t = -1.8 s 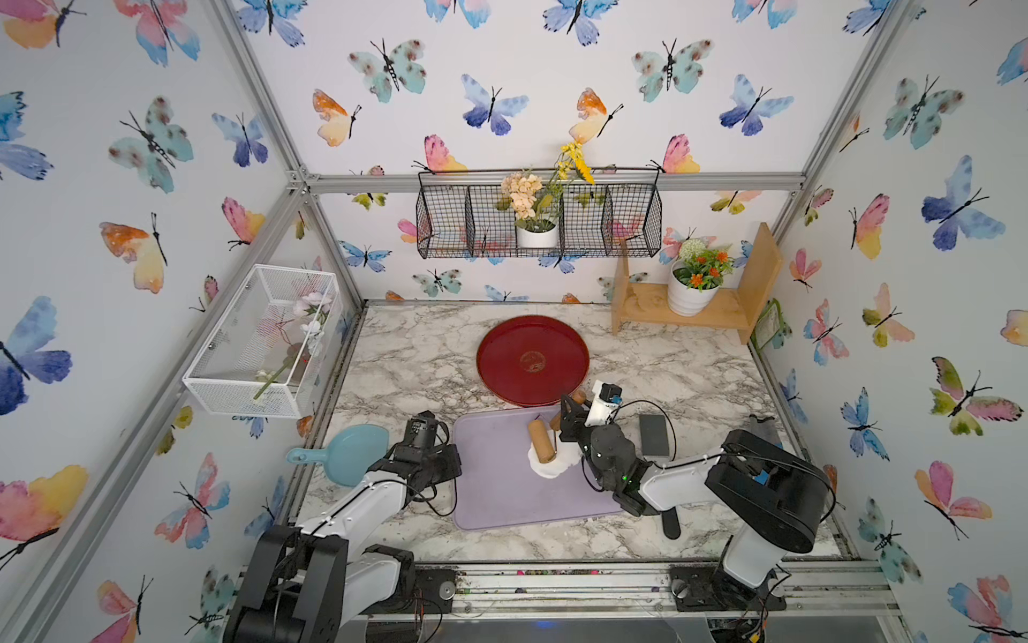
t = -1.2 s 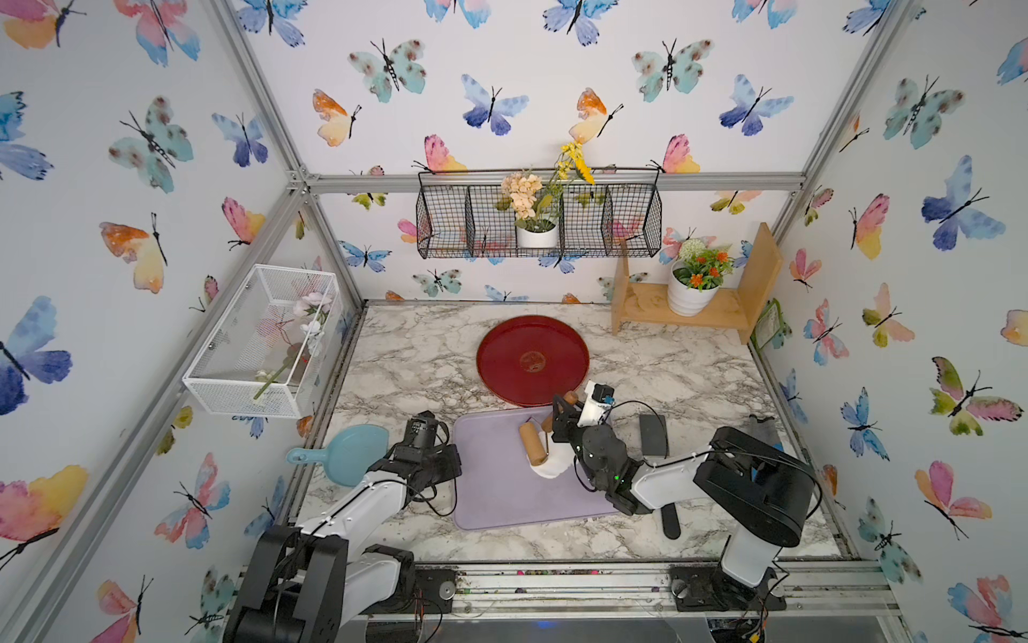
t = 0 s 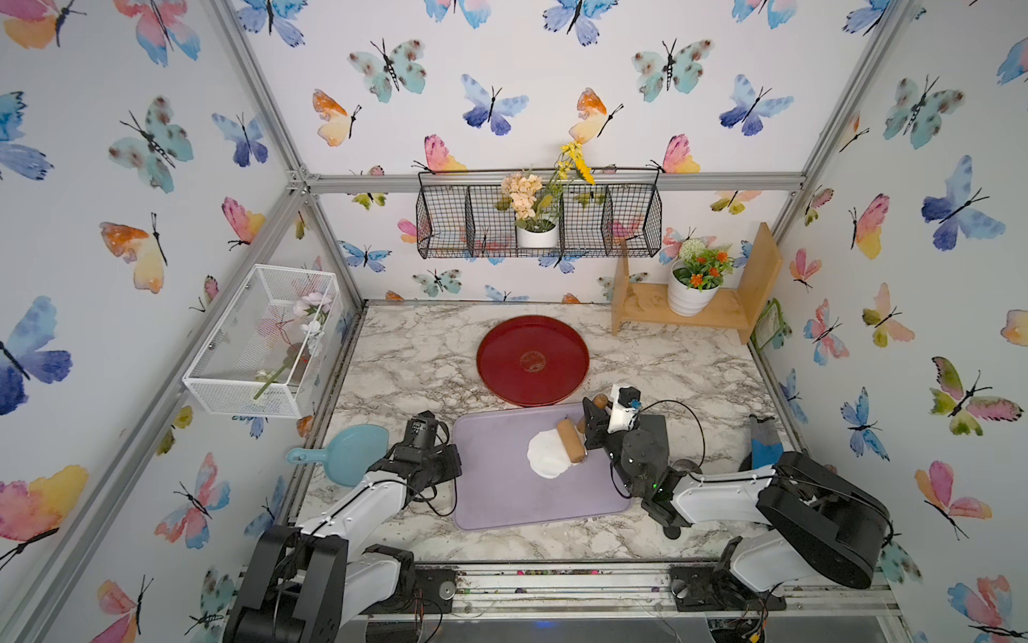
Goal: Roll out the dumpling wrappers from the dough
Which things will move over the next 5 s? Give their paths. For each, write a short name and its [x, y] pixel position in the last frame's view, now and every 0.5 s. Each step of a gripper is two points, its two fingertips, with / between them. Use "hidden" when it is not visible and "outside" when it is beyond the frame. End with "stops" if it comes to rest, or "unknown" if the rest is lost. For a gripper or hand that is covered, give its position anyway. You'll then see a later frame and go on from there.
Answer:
wooden dough roller: [583, 426] [575, 429] [556, 436] [550, 439] [556, 437] [576, 431] [586, 430] [573, 434] [561, 444] [553, 448] [583, 429]
robot's left gripper: [454, 462]/[457, 462] [454, 462]/[457, 462] [454, 463]/[456, 462] [454, 463]/[456, 462] [454, 463]/[456, 462] [453, 463]/[458, 461] [448, 470]/[472, 460] [454, 479]/[475, 469] [455, 478]/[476, 469] [448, 479]/[479, 465] [443, 458]/[479, 444]
robot's right gripper: [584, 401]/[595, 400] [580, 407]/[591, 406] [562, 413]/[572, 411] [555, 414]/[565, 413] [555, 411]/[566, 410] [582, 404]/[595, 402] [583, 405]/[596, 402] [571, 412]/[582, 409] [564, 422]/[574, 419] [557, 420]/[567, 418] [580, 405]/[593, 402]

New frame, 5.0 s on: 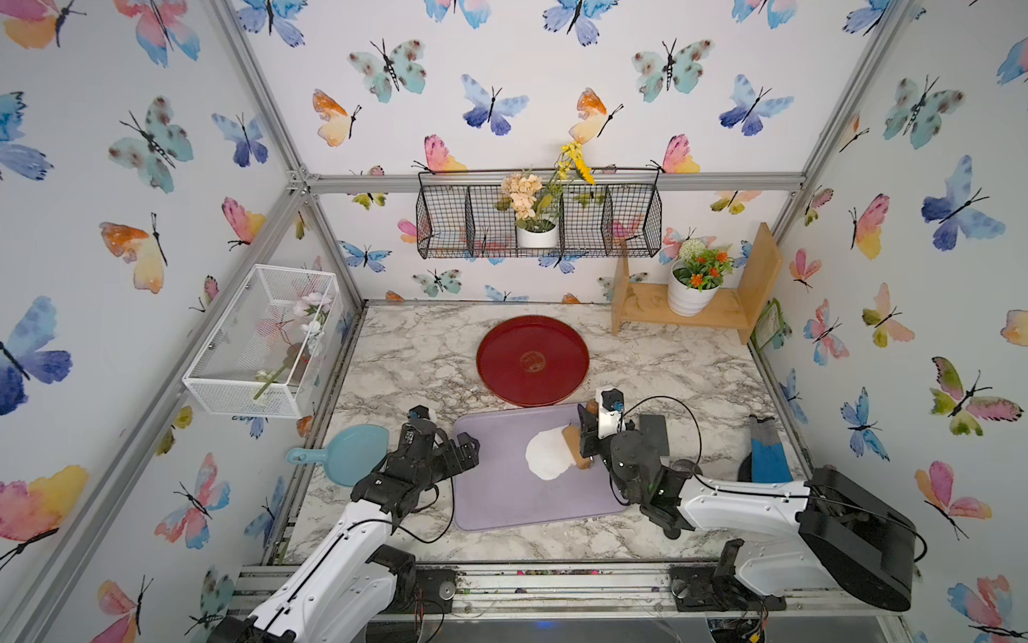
wooden dough roller: [583, 429] [581, 431] [553, 453] [561, 439] [573, 439] [598, 437] [579, 439] [569, 437] [561, 435] [553, 432] [551, 434]
robot's left gripper: [443, 458]/[479, 444] [443, 456]/[478, 442] [442, 456]/[478, 442] [442, 455]/[478, 442] [442, 455]/[478, 442] [443, 454]/[479, 441] [465, 441]/[497, 436] [496, 432]/[521, 444] [514, 411]/[545, 434] [533, 414]/[554, 432] [542, 416]/[559, 429]
robot's right gripper: [580, 405]/[593, 402] [573, 412]/[585, 407] [551, 431]/[561, 426] [564, 409]/[576, 408] [584, 410]/[596, 412] [604, 411]/[617, 412] [577, 414]/[588, 409] [554, 410]/[564, 403] [543, 390]/[554, 387] stops

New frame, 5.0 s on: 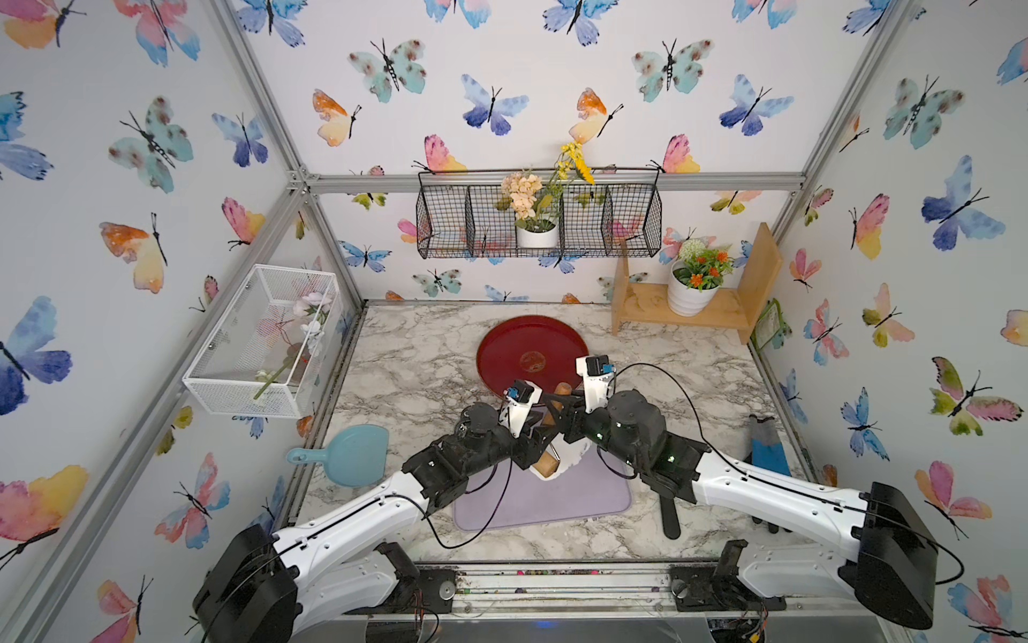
wooden dough roller: [551, 434] [553, 436] [549, 442] [549, 447] [549, 447] [555, 444] [573, 439] [588, 432] [591, 425] [591, 429] [580, 432]
robot's left gripper: [542, 416]/[559, 429] [548, 421]/[557, 429] [546, 432]/[555, 442] [548, 436]/[555, 447] [548, 437]/[555, 449] [544, 431]/[557, 451] [505, 428]/[539, 452] [468, 446]/[508, 445] [459, 453]/[499, 448] stops
robot's right gripper: [544, 396]/[555, 392] [544, 398]/[562, 392] [547, 412]/[568, 397] [536, 427]/[551, 414] [533, 427]/[545, 417] [534, 424]/[543, 417] [566, 418]/[577, 411] [574, 411]/[586, 405] stops

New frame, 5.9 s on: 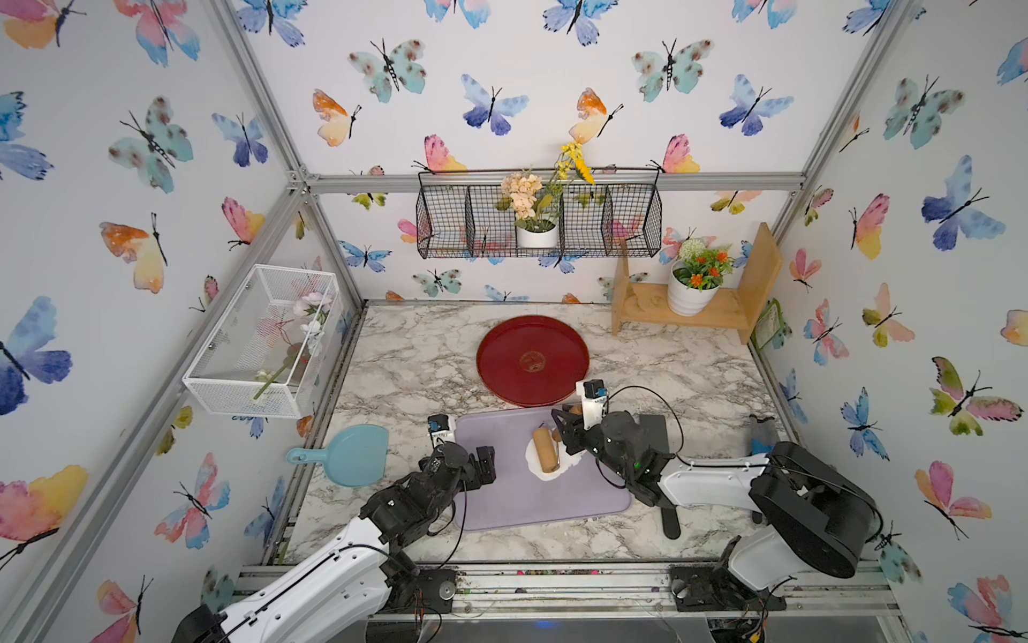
wooden dough roller: [559, 437] [551, 440] [570, 435] [586, 435] [593, 434] [586, 434] [574, 434] stops
robot's left gripper: [451, 457]/[491, 450] [448, 459]/[488, 451] [448, 459]/[488, 452] [448, 457]/[489, 449] [449, 455]/[490, 448] [448, 455]/[489, 448] [448, 455]/[488, 447] [441, 461]/[481, 449] [432, 485]/[470, 467] [440, 485]/[477, 469] [447, 479]/[485, 465]
robot's right gripper: [552, 417]/[562, 413] [543, 417]/[553, 414] [571, 409]/[582, 408] [599, 411]/[611, 412] [582, 411]/[594, 409] [575, 413]/[586, 410] [564, 416]/[575, 411] [561, 414]/[572, 411] [568, 422]/[579, 418] [563, 423]/[574, 418] [562, 411]/[574, 407]

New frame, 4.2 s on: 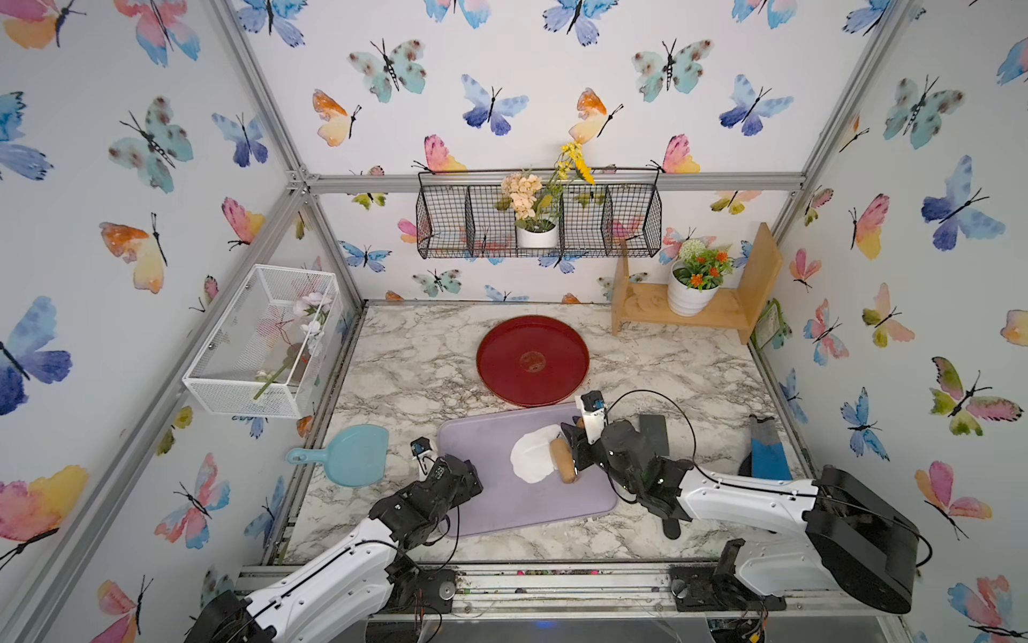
wooden dough roller: [577, 445] [578, 442] [575, 436] [574, 435] [573, 436] [569, 436] [567, 434] [573, 424] [577, 425] [566, 429] [562, 439]
robot's left gripper: [436, 488]/[474, 470] [443, 482]/[481, 467] [447, 477]/[485, 465] [447, 476]/[486, 464] [447, 476]/[486, 464] [447, 476]/[486, 464] [447, 474]/[486, 462] [454, 441]/[493, 434] [454, 460]/[493, 453] stops
robot's right gripper: [561, 426]/[572, 420] [567, 417]/[579, 413] [561, 406]/[572, 403] [559, 413]/[570, 409] [551, 414]/[562, 409] [544, 419]/[554, 412] [544, 413]/[555, 406] [551, 398]/[561, 389] [551, 411]/[557, 400] [541, 424]/[544, 412] [536, 436]/[538, 423]

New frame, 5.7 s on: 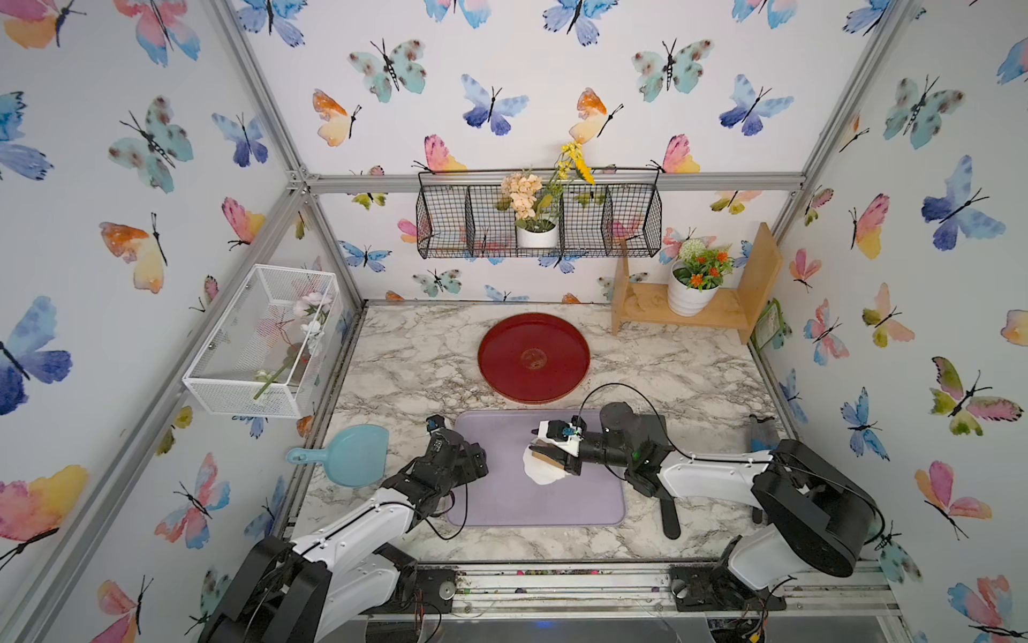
robot's right gripper: [530, 452]/[533, 438] [544, 434]/[551, 423] [551, 444]/[558, 432] [531, 454]/[536, 441] [536, 469]/[541, 455] [544, 454]/[553, 442] [547, 441]/[556, 431] [535, 453]/[543, 441] [528, 470]/[534, 456] [524, 476]/[529, 462] [546, 425]/[556, 415]

